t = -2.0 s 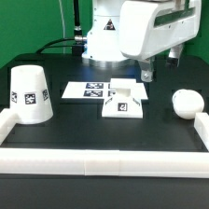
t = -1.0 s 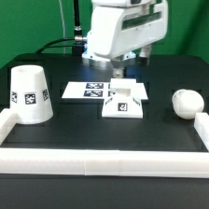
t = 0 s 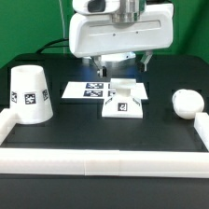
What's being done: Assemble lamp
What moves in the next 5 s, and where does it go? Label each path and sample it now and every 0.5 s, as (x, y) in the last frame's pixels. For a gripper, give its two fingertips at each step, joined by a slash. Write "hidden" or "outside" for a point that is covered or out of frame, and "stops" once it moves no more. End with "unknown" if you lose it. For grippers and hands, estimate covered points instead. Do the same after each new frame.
white lamp base: (122, 100) (122, 100) (122, 100) (123, 100) (124, 101) (125, 102) (145, 117) (164, 132) (181, 138) (184, 139) (184, 139)
gripper: (106, 76)/(137, 71) (106, 75)/(141, 73) (106, 81)/(140, 80) (106, 87)/(139, 87) (110, 88)/(135, 87) (110, 88)/(135, 87) (127, 101)/(155, 99) (148, 118)/(180, 115) (166, 125)/(199, 122) (168, 126)/(203, 122) (162, 118)/(205, 114)

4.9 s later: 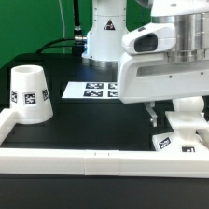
white light bulb: (188, 104) (188, 104) (188, 104) (188, 104) (188, 104) (188, 104) (188, 104) (188, 104) (188, 104) (187, 96) (185, 82)
gripper: (162, 124)/(205, 119) (166, 93)/(204, 90) (176, 85)/outside (173, 91)/(207, 87) (175, 90)/outside (172, 90)/(206, 87) (172, 97)/(205, 94) (173, 104)/(206, 101) (172, 109)/(205, 105) (174, 109)/(202, 105) (171, 100)/(198, 94)

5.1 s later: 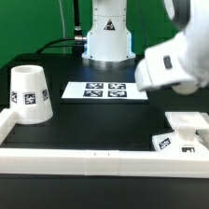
white light bulb: (185, 80) (185, 76) (187, 74) (187, 66) (184, 70) (182, 60) (183, 55) (181, 62) (186, 71) (191, 80) (190, 87)
gripper: (170, 91)/(198, 85) (170, 82)/(198, 76) (171, 83)/(201, 77) (171, 74)/(204, 69) (167, 73)/(201, 68) (164, 62)/(201, 58) (167, 57)/(202, 53) (167, 57)/(202, 54) (168, 64)/(202, 63) (175, 74)/(207, 72) (175, 82)/(207, 80)

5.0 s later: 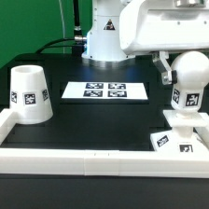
gripper: (175, 82)/(207, 80) (174, 84)/(206, 82) (169, 81)/(207, 80) (168, 63)/(207, 62) (172, 71)/outside (168, 77)/(204, 68) (170, 78)/(205, 68) (173, 78)/(203, 70) (170, 77)/(203, 70) (172, 75)/outside (175, 72)/outside

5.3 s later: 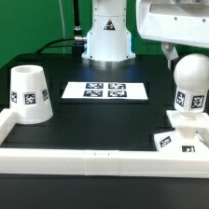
white light bulb: (193, 89) (193, 89) (193, 89) (193, 89) (193, 89) (193, 89) (193, 89) (193, 89) (197, 88) stops
gripper: (179, 71)/outside (174, 72)/outside (172, 75)/outside (175, 78)/outside (178, 82)/(207, 71) (187, 86)/(200, 74) (196, 89)/(187, 75) (197, 91)/(178, 78) (189, 90)/(175, 78) (175, 85)/(174, 84) (171, 85)/(171, 85)

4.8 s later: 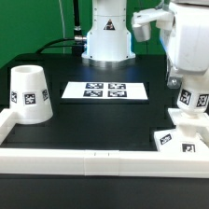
white light bulb: (197, 88) (195, 88) (193, 89) (193, 89) (193, 89) (192, 88) (189, 88) stops
gripper: (173, 85)/(173, 84) (173, 88)/(168, 82) (176, 91)/(163, 76) (201, 88)/(183, 73) (207, 90)/(189, 75) (204, 89)/(190, 76) (191, 89)/(194, 77) (183, 88)/(201, 78) (176, 86)/(207, 80) (172, 84)/outside (170, 82)/outside

